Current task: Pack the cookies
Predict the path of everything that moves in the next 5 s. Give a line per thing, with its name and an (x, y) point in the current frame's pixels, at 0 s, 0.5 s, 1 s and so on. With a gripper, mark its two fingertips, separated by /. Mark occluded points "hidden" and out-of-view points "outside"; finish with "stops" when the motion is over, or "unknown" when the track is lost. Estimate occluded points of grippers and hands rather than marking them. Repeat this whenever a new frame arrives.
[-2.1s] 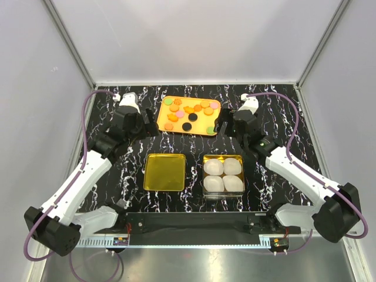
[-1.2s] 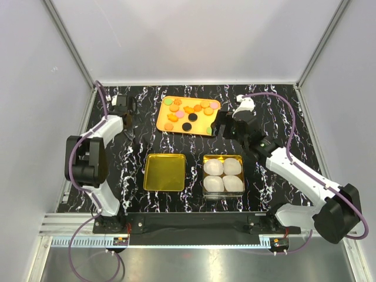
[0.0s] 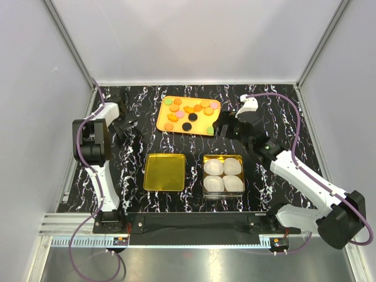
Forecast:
metal tongs: (126, 119) (126, 117) (126, 114) (130, 108) (148, 118) (163, 125) (162, 129) (161, 132) (161, 132) (161, 130) (168, 129)
round orange cookie: (169, 126) (169, 126) (169, 126) (169, 126) (169, 126) (169, 126) (169, 126) (169, 126) (169, 126) (168, 123) (177, 120)
robot's left gripper: (116, 131)/(131, 123) (117, 132)/(132, 124) (119, 127)/(129, 123) (118, 116)/(130, 112) (140, 123)/(151, 122) (151, 131)/(161, 131) (151, 134)/(161, 135) (153, 136)/(162, 138) (153, 137)/(161, 138) (154, 132)/(160, 133) (159, 131)/(165, 132)

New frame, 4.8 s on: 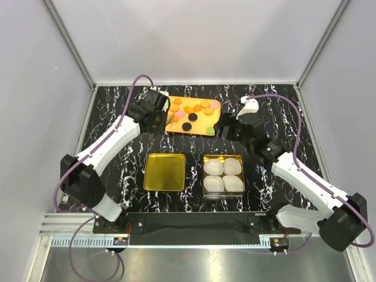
metal tongs: (162, 126) (181, 135) (190, 154) (197, 170) (192, 154) (185, 135) (180, 126) (179, 126) (180, 127) stops
round orange cookie: (169, 118) (193, 125) (204, 146) (211, 165) (212, 167) stops
robot's left gripper: (155, 130)/(162, 131) (171, 140)/(177, 143) (182, 165)/(188, 170) (185, 172)/(191, 177) (186, 172)/(192, 177) (183, 146)/(190, 150) (169, 130)/(176, 132) (169, 128)/(177, 130) (169, 128)/(177, 130) (169, 131)/(177, 133) (170, 133)/(177, 135)
robot's right gripper: (215, 125)/(235, 126) (220, 124)/(240, 125) (224, 122)/(245, 123) (224, 122)/(245, 123) (224, 122)/(245, 124) (225, 122)/(246, 123) (224, 122)/(244, 123) stops

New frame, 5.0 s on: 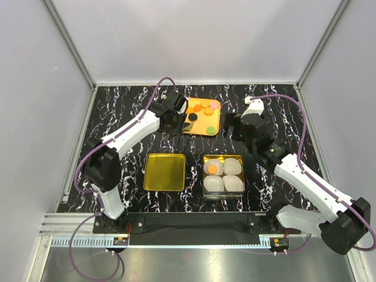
metal tongs: (180, 130) (179, 128) (185, 128) (204, 152) (214, 167) (217, 169) (215, 163) (189, 122) (184, 115) (186, 120) (186, 123)
round black cookie: (187, 126) (186, 124) (194, 124) (216, 146) (228, 164) (229, 166) stops
robot's left gripper: (170, 133)/(177, 135) (170, 132)/(177, 134) (174, 129)/(180, 131) (201, 153)/(207, 157) (204, 168)/(210, 173) (205, 169)/(212, 174) (207, 165)/(213, 171) (180, 122)/(188, 124) (172, 120)/(181, 122) (176, 123)/(185, 125) (177, 127)/(185, 129)
robot's right gripper: (223, 125)/(243, 126) (223, 125)/(243, 126) (223, 125)/(244, 126) (232, 121)/(253, 124) (233, 122)/(254, 124) (233, 122)/(254, 125) (232, 122)/(253, 125) (230, 123)/(251, 125) stops

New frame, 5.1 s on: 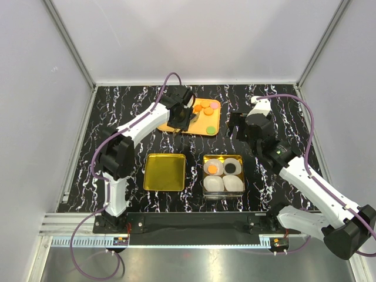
metal tongs: (186, 123) (184, 123) (182, 120) (197, 132) (196, 169) (197, 180) (198, 183) (195, 163) (194, 129) (195, 118) (197, 116)
round black cookie: (193, 117) (192, 117) (190, 115) (208, 128) (210, 165) (213, 178) (214, 184) stops
robot's left gripper: (177, 128)/(185, 130) (177, 127)/(184, 128) (176, 122)/(182, 124) (186, 138)/(192, 141) (186, 171)/(191, 176) (185, 182)/(190, 188) (186, 182)/(192, 188) (186, 174)/(192, 179) (185, 127)/(193, 129) (191, 112)/(198, 114) (190, 114)/(197, 116)

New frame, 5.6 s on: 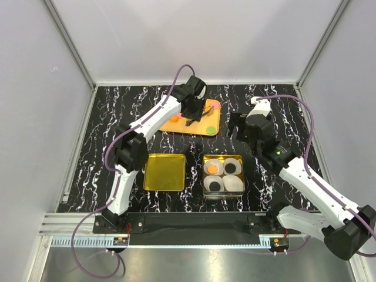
metal tongs: (199, 114) (200, 114) (200, 115) (201, 116) (199, 114) (204, 134) (211, 166) (213, 180) (212, 179) (200, 163) (159, 118)
round orange cookie: (209, 111) (209, 110) (209, 110) (209, 109) (208, 108) (216, 129) (227, 162) (230, 177) (231, 182) stops
robot's left gripper: (191, 118)/(198, 120) (192, 118)/(199, 120) (192, 119)/(200, 121) (193, 121)/(199, 122) (191, 114)/(197, 116) (193, 137)/(199, 140) (200, 167)/(206, 171) (203, 180)/(208, 186) (203, 180)/(210, 188) (196, 165)/(203, 169) (155, 116)/(162, 116)

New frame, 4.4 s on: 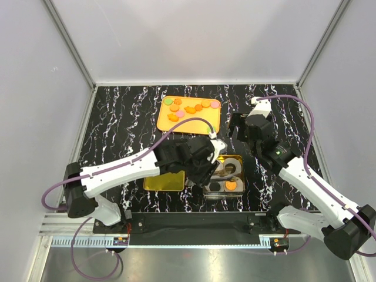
metal tongs: (211, 176) (170, 130) (136, 114) (132, 117) (128, 117) stops
square gold tin lid: (164, 172) (164, 172) (164, 172) (164, 172) (164, 172) (164, 172) (164, 172) (165, 172) (168, 166) (173, 149) (176, 144)
robot's left gripper: (202, 176)/(208, 182) (165, 122)/(172, 123) (131, 121)/(137, 119) (123, 129)/(137, 124) (117, 121)/(133, 114) (128, 136)/(145, 129) (130, 130)/(147, 125) (134, 137)/(151, 132) (138, 142)/(154, 138) (141, 148)/(156, 143) (160, 145)/(168, 141)
robot's right gripper: (230, 124)/(251, 126) (228, 125)/(249, 126) (227, 127)/(248, 128) (226, 128)/(246, 129) (225, 129)/(245, 130) (206, 143)/(218, 142) (184, 162)/(188, 162) (183, 167)/(186, 167) (188, 160)/(188, 160) (194, 143)/(194, 143) (197, 138)/(197, 138)

